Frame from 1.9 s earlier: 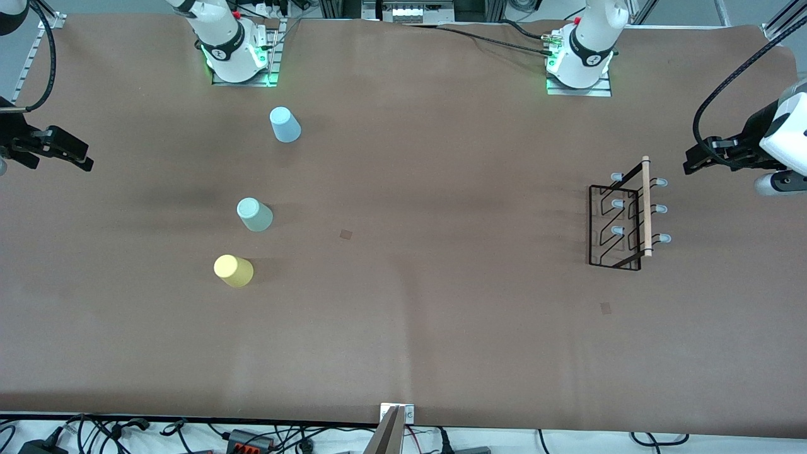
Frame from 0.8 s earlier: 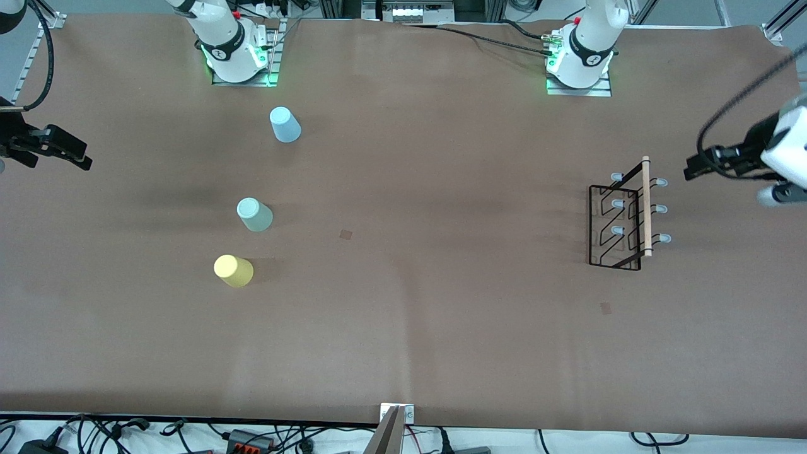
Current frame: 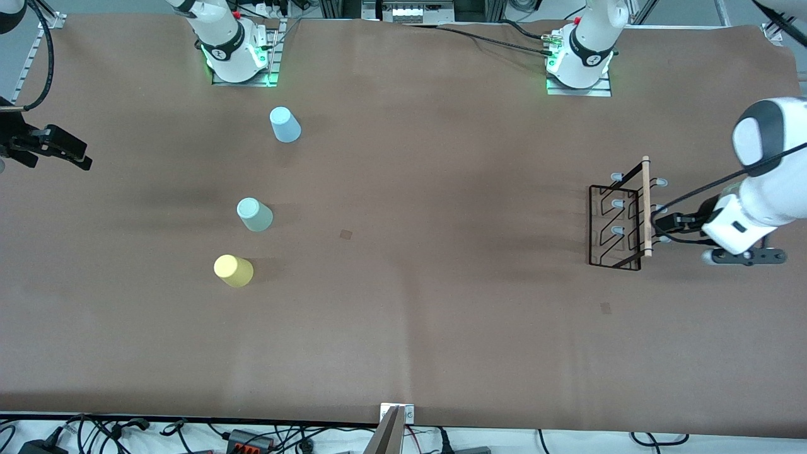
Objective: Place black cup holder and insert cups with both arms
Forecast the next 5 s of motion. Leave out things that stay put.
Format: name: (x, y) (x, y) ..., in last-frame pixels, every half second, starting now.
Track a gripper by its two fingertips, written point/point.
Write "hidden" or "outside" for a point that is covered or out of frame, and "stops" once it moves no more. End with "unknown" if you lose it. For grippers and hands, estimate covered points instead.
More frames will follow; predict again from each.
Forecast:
black wire cup holder with wooden handle: (627, 217) (627, 217) (627, 217) (627, 217) (628, 217) (624, 211) (590, 206) (541, 204) (508, 201) (482, 205) (460, 209)
robot's left gripper: (659, 233)/(700, 232) (639, 224)/(677, 227) (637, 211)/(664, 214) (642, 211)/(655, 213) (645, 212)/(651, 212) (641, 209)/(647, 210) (618, 204)/(625, 204) (551, 203)/(558, 203) (518, 199)/(525, 199) (487, 206)/(494, 206) (459, 209)/(465, 209)

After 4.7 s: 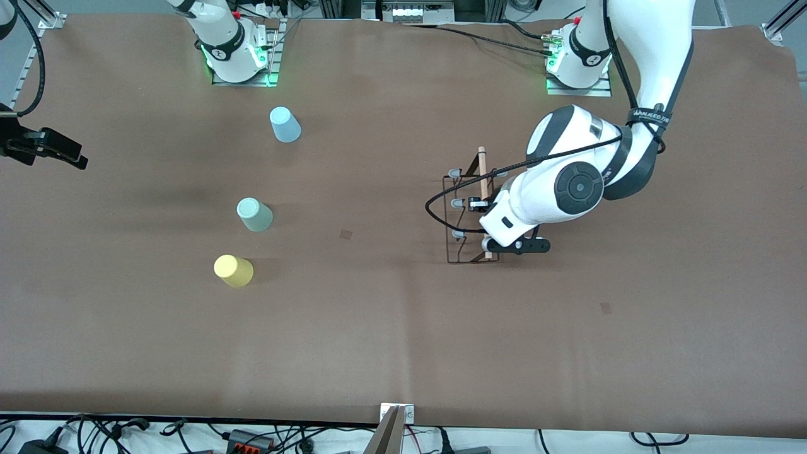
black wire cup holder with wooden handle: (473, 208) (453, 209) (434, 211) (428, 206) (424, 202) (418, 199) stops
robot's left gripper: (480, 208)/(487, 208) (450, 211)/(456, 211) (432, 206)/(438, 206) (421, 197)/(427, 198) (419, 197)/(425, 198) (414, 193)/(420, 193) (407, 193)/(427, 194) (428, 191)/(462, 189) (513, 209)/(552, 201) (587, 193)/(631, 187) (644, 179)/(693, 174)
robot's right gripper: (35, 161)/(83, 165) (33, 161)/(81, 165) (27, 159)/(75, 164) (24, 158)/(72, 164) (50, 164)/(98, 166) (142, 188)/(185, 186) (180, 204)/(217, 202) (210, 215)/(245, 212) (226, 214)/(259, 212) (237, 213)/(269, 212) (237, 213)/(266, 213)

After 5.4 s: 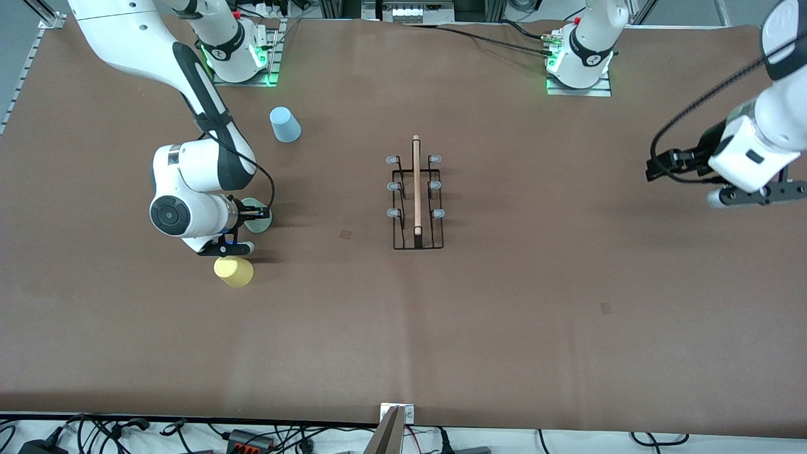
pale green cup: (253, 216) (251, 211) (316, 183) (377, 158) (397, 161) (397, 164) (395, 168) stops
robot's right gripper: (239, 214)/(262, 213) (230, 210)/(255, 209) (292, 187)/(318, 183) (358, 149)/(384, 145) (377, 155)/(402, 151) (379, 157)/(404, 153) (378, 158)/(403, 154) (371, 160)/(407, 155) (347, 181)/(386, 178) (240, 227)/(280, 234) (160, 254)/(197, 265)

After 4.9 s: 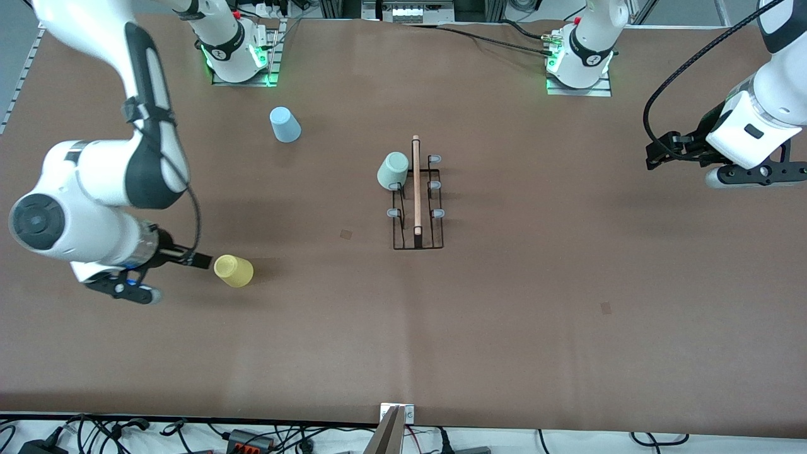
yellow cup: (233, 270) (233, 270) (233, 270) (234, 270) (235, 270) (236, 270) (234, 273) (259, 270) (325, 253) (371, 229) (395, 213)
robot's right gripper: (167, 251)/(205, 262) (181, 266)/(214, 276) (191, 268)/(225, 273) (195, 272)/(228, 276) (207, 268)/(241, 270) (209, 266)/(242, 268) (215, 267)/(238, 269) (223, 276)/(248, 274) (303, 253)/(329, 246) (366, 214)/(393, 209) (371, 203)/(398, 199)

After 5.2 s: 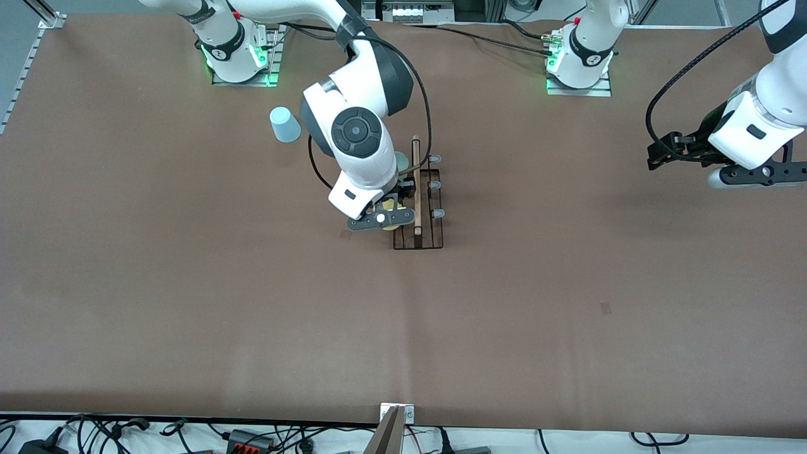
robot's right gripper: (372, 204)/(398, 201) (376, 208)/(402, 204) (378, 207)/(403, 203) (371, 207)/(409, 203) (328, 215)/(370, 215) (233, 231)/(278, 239) (148, 248)/(191, 259) (51, 243)/(97, 253) (9, 219)/(56, 226) (36, 194)/(81, 200) (49, 167)/(96, 171)

